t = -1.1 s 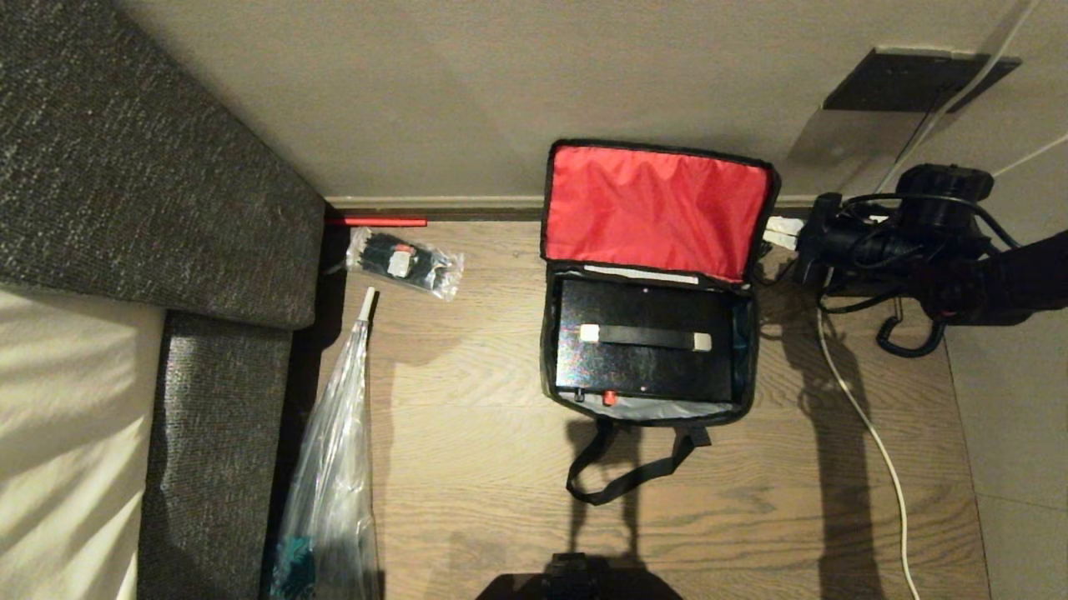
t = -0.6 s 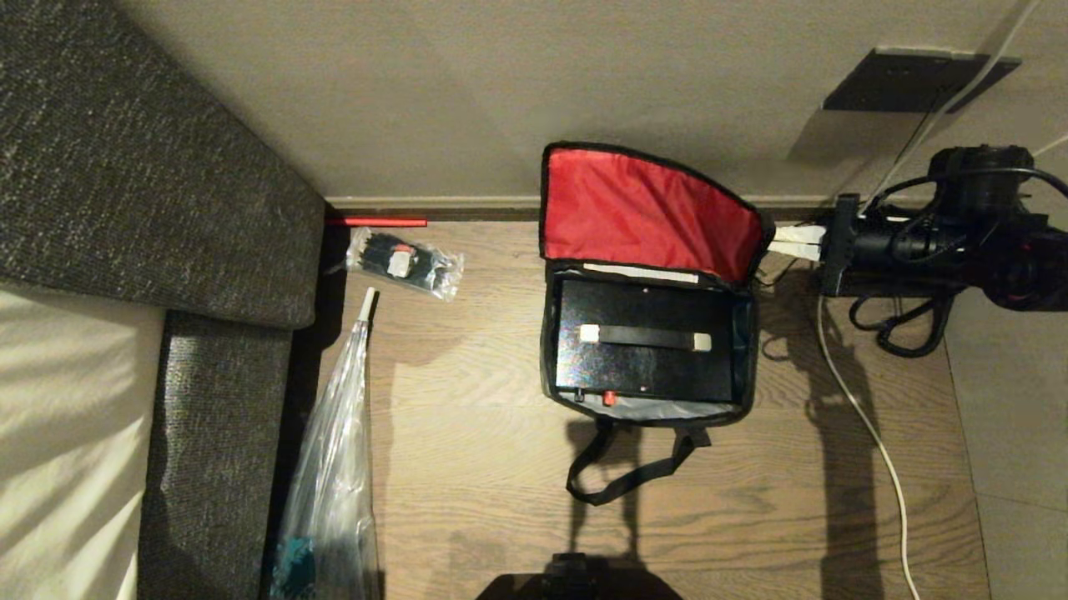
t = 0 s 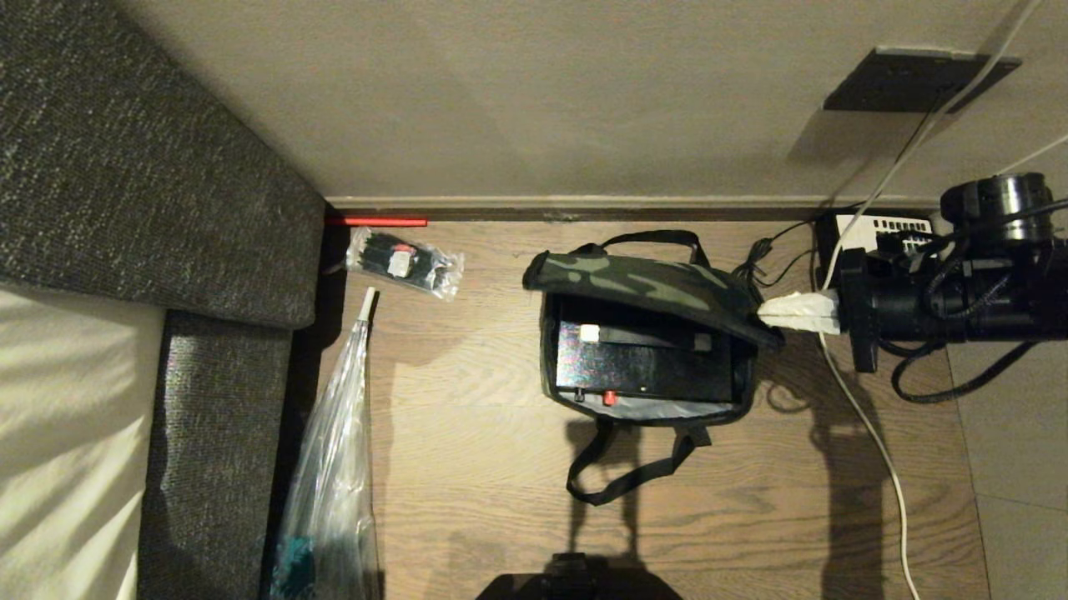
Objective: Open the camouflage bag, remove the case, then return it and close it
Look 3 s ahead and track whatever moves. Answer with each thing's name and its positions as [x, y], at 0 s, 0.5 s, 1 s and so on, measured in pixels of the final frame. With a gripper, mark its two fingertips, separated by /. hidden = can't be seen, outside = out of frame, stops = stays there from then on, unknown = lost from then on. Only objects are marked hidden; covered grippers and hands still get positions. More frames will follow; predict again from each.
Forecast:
robot's right gripper: [765, 307]/[766, 309] [794, 368]/[795, 369] [858, 341]/[858, 341] outside outside outside outside

